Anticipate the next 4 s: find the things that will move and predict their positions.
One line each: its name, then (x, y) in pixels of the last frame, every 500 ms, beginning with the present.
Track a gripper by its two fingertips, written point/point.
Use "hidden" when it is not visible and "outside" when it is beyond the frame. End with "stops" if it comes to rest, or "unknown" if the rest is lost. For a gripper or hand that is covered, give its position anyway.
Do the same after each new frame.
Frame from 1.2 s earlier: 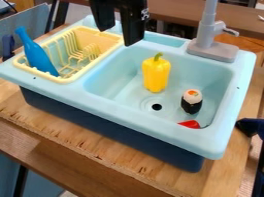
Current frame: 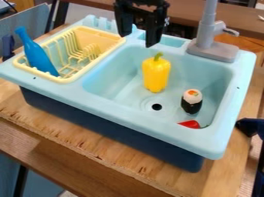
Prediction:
yellow bell pepper: (156, 74) (156, 74) (156, 74) (156, 73) (153, 68) (148, 65) (135, 77) (122, 88) (114, 95)
robot gripper: (125, 35)/(152, 45) (134, 41)/(158, 51) (142, 48)/(163, 56) (151, 54)/(165, 60) (147, 50)/(156, 53) (140, 47)/(147, 49) (129, 59)/(136, 62) (118, 71)/(125, 75) (111, 79)/(119, 83)

